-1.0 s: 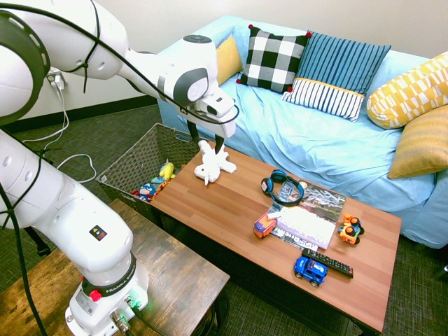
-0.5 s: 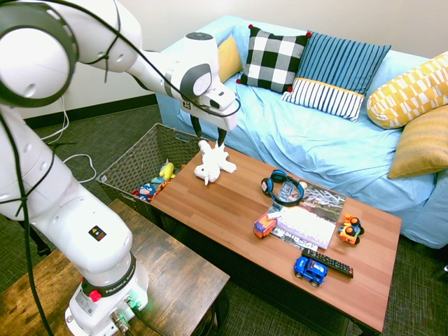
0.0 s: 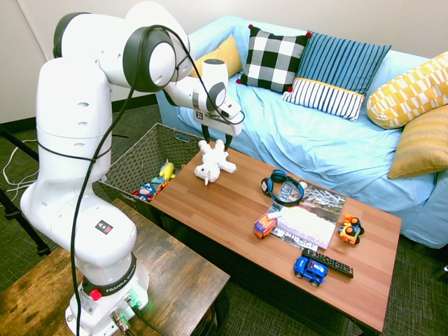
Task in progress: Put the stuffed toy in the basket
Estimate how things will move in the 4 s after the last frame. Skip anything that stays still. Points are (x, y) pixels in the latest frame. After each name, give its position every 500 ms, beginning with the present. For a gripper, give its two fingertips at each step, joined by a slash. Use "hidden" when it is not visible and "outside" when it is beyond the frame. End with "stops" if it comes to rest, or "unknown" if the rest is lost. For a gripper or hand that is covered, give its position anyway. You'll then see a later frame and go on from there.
white stuffed animal: (214, 162) (214, 162) (214, 162) (212, 162) (212, 159) (188, 135) (164, 152) (169, 155) (169, 155)
gripper: (226, 150)/(210, 143) (218, 160)/(202, 153) (215, 170)/(200, 163) (216, 173)/(201, 167) (213, 168)/(204, 164) (188, 141)/(184, 140) (164, 157)/(159, 156) (169, 162)/(165, 161) (172, 160)/(164, 159)

